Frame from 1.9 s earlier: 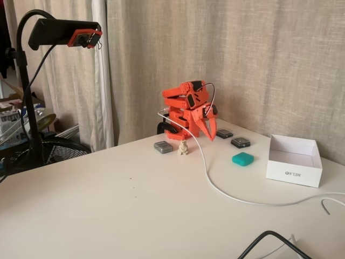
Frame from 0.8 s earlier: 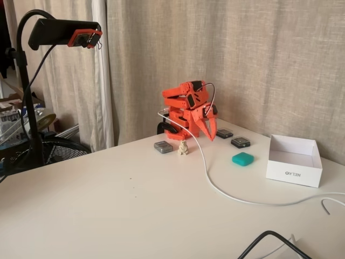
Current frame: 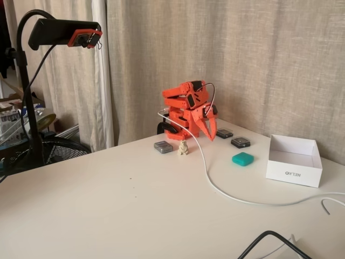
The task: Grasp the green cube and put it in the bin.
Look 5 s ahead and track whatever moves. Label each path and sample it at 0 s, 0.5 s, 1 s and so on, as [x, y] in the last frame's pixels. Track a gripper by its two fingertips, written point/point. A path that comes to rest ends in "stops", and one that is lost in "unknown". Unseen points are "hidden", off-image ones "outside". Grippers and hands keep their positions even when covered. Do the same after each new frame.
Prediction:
teal green block: [243, 159] [243, 159] [243, 159] [243, 159] [242, 159] [241, 158] [241, 158] [238, 157] [234, 156] stops
gripper: [213, 144]/[213, 144] [213, 144]/[213, 144] [227, 126]/[238, 121] [227, 126]/[253, 127] [224, 146]/[249, 152] [223, 159]/[247, 169] [224, 160]/[248, 168] [221, 158]/[245, 167] [220, 157]/[239, 164] [221, 158]/[234, 163] [223, 159]/[236, 163]

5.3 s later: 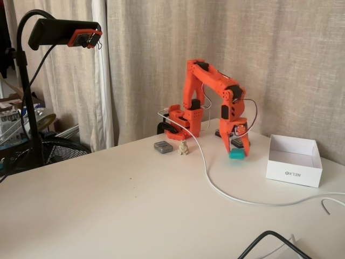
teal green block: [237, 154] [269, 144] [297, 142] [306, 170] stops
gripper: [230, 158]/[244, 160] [262, 142]/[278, 139] [293, 148]/[309, 141] [293, 147]/[320, 135] [273, 126]/[297, 111] [235, 121]/[251, 110] [222, 133]/[236, 127] [217, 137]/[221, 136] [216, 142]/[216, 142] stops

